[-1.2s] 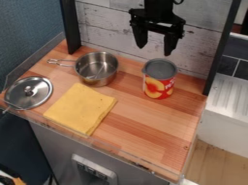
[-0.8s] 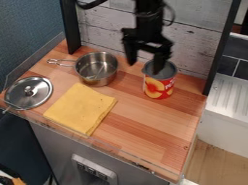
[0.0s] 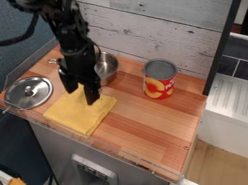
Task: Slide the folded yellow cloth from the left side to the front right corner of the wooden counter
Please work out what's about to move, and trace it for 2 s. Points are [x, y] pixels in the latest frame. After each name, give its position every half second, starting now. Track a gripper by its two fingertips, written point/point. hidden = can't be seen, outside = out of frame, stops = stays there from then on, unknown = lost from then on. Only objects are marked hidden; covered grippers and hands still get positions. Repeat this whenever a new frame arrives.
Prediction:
folded yellow cloth: [81, 109] [86, 112] [115, 130] [149, 144] [160, 140]
black robot gripper: [71, 93]/[90, 105] [71, 108]/[91, 121] [98, 127]/[122, 139] [132, 139]/[159, 154] [148, 128]/[174, 144]

